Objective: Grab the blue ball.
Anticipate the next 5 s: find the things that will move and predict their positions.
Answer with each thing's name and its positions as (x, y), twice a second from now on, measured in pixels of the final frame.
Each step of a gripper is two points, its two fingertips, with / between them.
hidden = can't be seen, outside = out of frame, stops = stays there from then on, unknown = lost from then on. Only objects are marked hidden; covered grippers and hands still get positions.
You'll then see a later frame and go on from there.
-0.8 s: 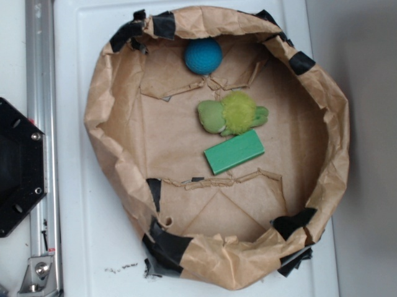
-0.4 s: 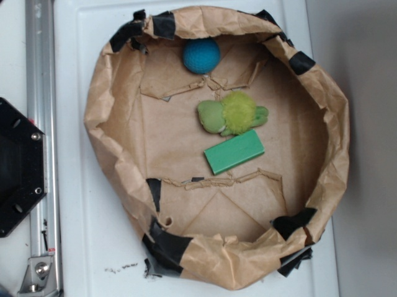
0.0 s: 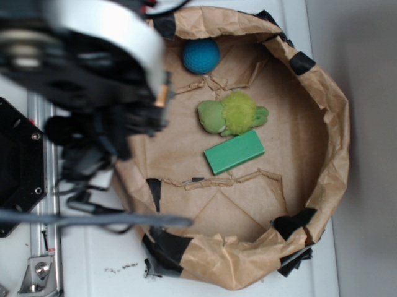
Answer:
black robot gripper: (121, 118)/(121, 62) (178, 118)/(178, 64) (191, 111)/(191, 61) (190, 97)/(190, 47) (192, 77)/(195, 31) (209, 78)/(212, 33) (215, 97)/(216, 45) (211, 101)/(209, 47) (200, 93)/(195, 42) (188, 87)/(187, 38) (188, 76)/(188, 27)

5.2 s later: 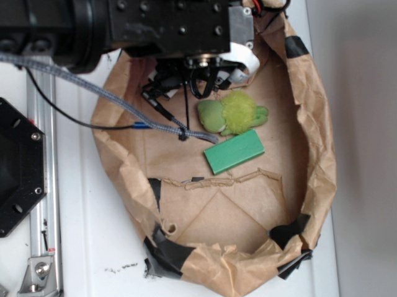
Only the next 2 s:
black robot gripper: (189, 71)/(189, 22) (197, 74)/(197, 28) (205, 71)/(205, 28) (207, 66)/(202, 25) (208, 71)/(198, 25)

